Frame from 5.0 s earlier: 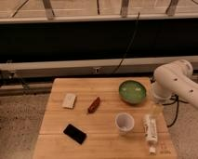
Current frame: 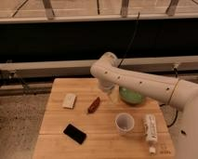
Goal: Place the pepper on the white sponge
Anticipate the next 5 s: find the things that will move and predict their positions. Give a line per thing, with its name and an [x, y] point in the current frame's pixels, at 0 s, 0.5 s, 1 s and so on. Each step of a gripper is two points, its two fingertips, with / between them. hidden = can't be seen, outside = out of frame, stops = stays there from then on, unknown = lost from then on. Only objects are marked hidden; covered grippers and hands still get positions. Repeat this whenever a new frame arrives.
dark red pepper: [94, 105] [94, 104] [94, 103] [95, 101] [95, 100] [95, 98] [95, 97] [95, 95] [95, 94] [95, 92] [96, 91]
robot's right gripper: [113, 100]/[98, 87] [110, 103]/[94, 92] [108, 106]/[92, 96] [105, 108]/[89, 99] [104, 110]/[88, 102] [104, 110]/[88, 103] [103, 111]/[87, 104] [100, 111]/[90, 106] [95, 107]/[93, 106] [89, 103]/[88, 103] [81, 102]/[80, 102]

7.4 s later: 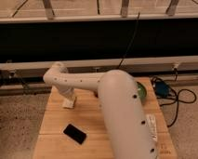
robot's right gripper: [74, 100]/[68, 99] [74, 95]/[73, 95] [84, 89]/[80, 88] [93, 87]/[79, 85] [98, 87]/[80, 86] [100, 87]/[83, 86] [102, 89]/[86, 88] [100, 90]/[90, 89] [96, 89]/[95, 89] [96, 88]/[95, 88] [95, 87]/[94, 87]

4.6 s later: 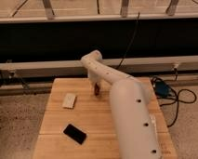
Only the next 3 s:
dark red pepper: [97, 89] [95, 89] [92, 90] [86, 92] [81, 94] [76, 95] [74, 96]
robot's right gripper: [96, 87]/[95, 87] [94, 87]/[93, 87] [91, 87]/[90, 87] [84, 89]/[83, 89] [78, 91]/[77, 91] [74, 92]/[73, 93] [73, 93]/[71, 93]

